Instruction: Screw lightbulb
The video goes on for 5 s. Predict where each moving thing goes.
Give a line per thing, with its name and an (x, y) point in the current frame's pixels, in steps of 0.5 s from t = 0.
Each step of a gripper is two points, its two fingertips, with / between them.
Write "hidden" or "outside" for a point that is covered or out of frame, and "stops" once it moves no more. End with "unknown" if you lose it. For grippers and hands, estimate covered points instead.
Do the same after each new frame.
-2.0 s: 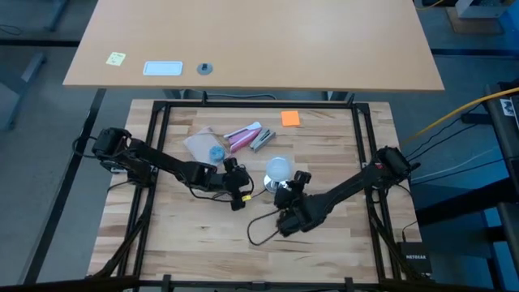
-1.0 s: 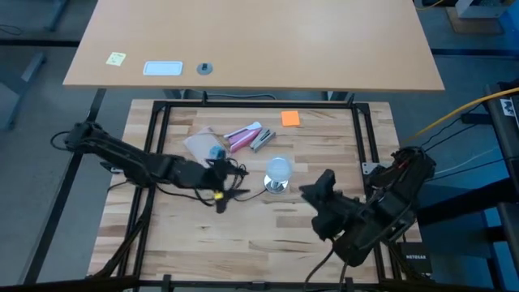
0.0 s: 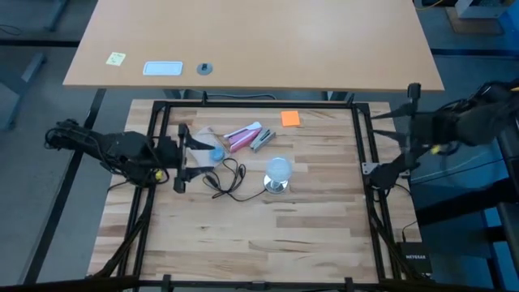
robot's left gripper: (214, 148)/(214, 166) (228, 158)/(229, 173) (239, 170)/(241, 184) (243, 176)/(247, 188) (244, 176)/(248, 188) (252, 177)/(256, 189) (270, 170)/(274, 181) (278, 166)/(282, 177) stops
robot's right gripper: (368, 134)/(369, 122) (326, 167)/(329, 159) (305, 191)/(308, 183) (296, 188)/(299, 181) (290, 188)/(293, 180) (289, 184)/(294, 173) (289, 186)/(293, 176) (285, 190)/(289, 180) (285, 185)/(290, 175) (281, 186)/(285, 176) (279, 186)/(283, 175)

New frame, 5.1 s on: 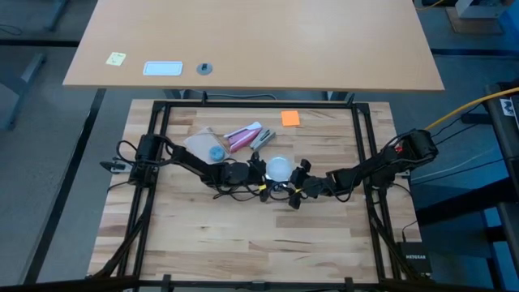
white lightbulb: (279, 170) (280, 170) (280, 177) (280, 178) (280, 178) (279, 174) (279, 172) (279, 180) (278, 188) (277, 197) (276, 198)
round silver lamp socket: (277, 183) (277, 182) (277, 188) (277, 190) (277, 191) (275, 185) (275, 182) (276, 188) (275, 196) (274, 206) (273, 208)
robot's left gripper: (280, 169)/(283, 178) (280, 172)/(282, 178) (280, 178)/(282, 184) (280, 178)/(282, 185) (280, 177)/(282, 184) (279, 174)/(281, 181) (278, 171)/(281, 177) (279, 180)/(281, 187) (278, 192)/(279, 200) stops
robot's right gripper: (279, 186)/(283, 175) (281, 183)/(285, 173) (285, 180)/(290, 170) (285, 184)/(290, 174) (282, 192)/(286, 182) (279, 198)/(282, 188) (277, 212)/(280, 202) (278, 206)/(281, 196) (284, 196)/(288, 185) (276, 199)/(279, 189) (275, 206)/(278, 196)

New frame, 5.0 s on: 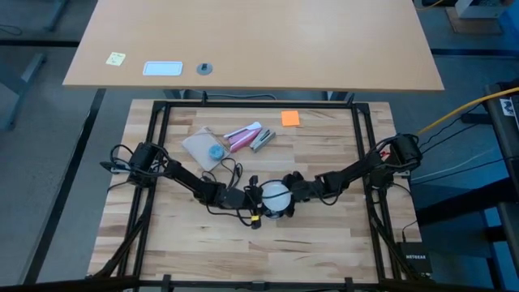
robot's right gripper: (275, 206)/(278, 196) (277, 212)/(279, 203) (276, 206)/(279, 197) (274, 189)/(278, 180) (270, 194)/(272, 184) (273, 201)/(275, 191) (278, 211)/(278, 201) (275, 210)/(278, 201) (272, 195)/(276, 186) (269, 191)/(273, 182) (265, 200)/(268, 191)

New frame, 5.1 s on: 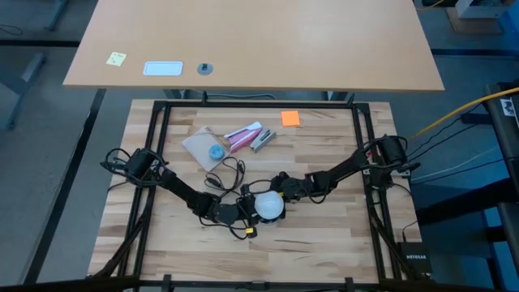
white lightbulb: (269, 205) (268, 205) (267, 204) (267, 200) (266, 196) (267, 190) (267, 188) (266, 192) (266, 197) stops
round silver lamp socket: (266, 211) (265, 211) (265, 210) (265, 207) (264, 203) (263, 199) (263, 197) (263, 201) (263, 206) stops
black power cord: (228, 180) (227, 183) (227, 185) (229, 184) (231, 183) (241, 177) (252, 169) (258, 170) (262, 172) stops
robot's left gripper: (272, 201)/(273, 209) (271, 204)/(272, 211) (270, 202)/(272, 210) (269, 200)/(271, 208) (267, 192)/(270, 199) (267, 186)/(271, 192) (267, 185)/(270, 191) (266, 191)/(270, 198) (266, 196)/(269, 203) stops
robot's right gripper: (263, 202)/(265, 192) (264, 201)/(266, 193) (265, 199)/(265, 199) (269, 194)/(269, 194) (278, 198)/(278, 198) (273, 213)/(273, 213) (268, 214)/(269, 209) (273, 205)/(275, 196) (275, 188)/(278, 180) (269, 189)/(273, 181) (266, 188)/(267, 178)

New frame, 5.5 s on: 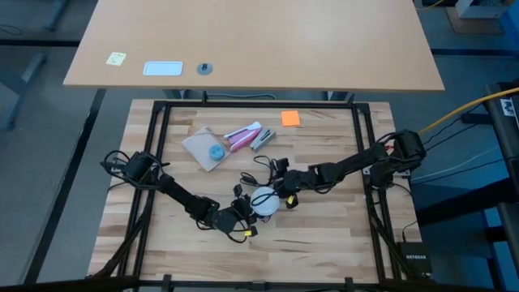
white lightbulb: (265, 201) (265, 201) (264, 199) (261, 189) (261, 179) (261, 177) (263, 182) (269, 196) (269, 196) (268, 187) (268, 192)
round silver lamp socket: (262, 209) (262, 209) (261, 207) (259, 199) (260, 191) (260, 189) (263, 193) (268, 205) (266, 206) (264, 198) (264, 203)
black power cord: (261, 173) (262, 173) (268, 173) (282, 186) (289, 207) (286, 213) (284, 218) (283, 235) (274, 232) (234, 211) (230, 202)
robot's left gripper: (265, 200)/(268, 207) (265, 200)/(268, 207) (265, 199)/(268, 206) (260, 186)/(264, 192) (261, 174)/(266, 180) (262, 175)/(267, 181) (264, 180)/(268, 186) (271, 195)/(274, 202) (270, 195)/(273, 202) (268, 186)/(271, 192) (268, 191)/(272, 198)
robot's right gripper: (271, 189)/(269, 180) (269, 188)/(267, 179) (272, 184)/(272, 183) (281, 198)/(280, 197) (268, 215)/(268, 213) (268, 218)/(268, 208) (280, 207)/(281, 195) (279, 192)/(281, 181) (274, 202)/(276, 191) (269, 216)/(271, 204) (281, 192)/(285, 181)

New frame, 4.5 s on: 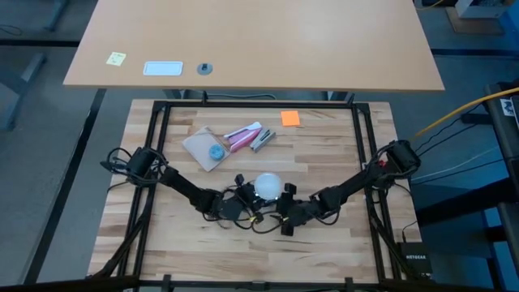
white lightbulb: (268, 187) (268, 192) (265, 197) (267, 198) (267, 188) (266, 189) (264, 193) stops
black power cord: (234, 211) (230, 202) (229, 202) (229, 203) (234, 183) (234, 178) stops
robot's right gripper: (269, 216)/(271, 204) (281, 192)/(285, 181) (271, 193)/(274, 182) (272, 203)/(274, 192) (267, 216)/(268, 204) (278, 195)/(281, 183) (270, 191)/(273, 180) (268, 192)/(271, 182) (272, 191)/(272, 190) (284, 196)/(284, 196) (274, 184)/(275, 183)

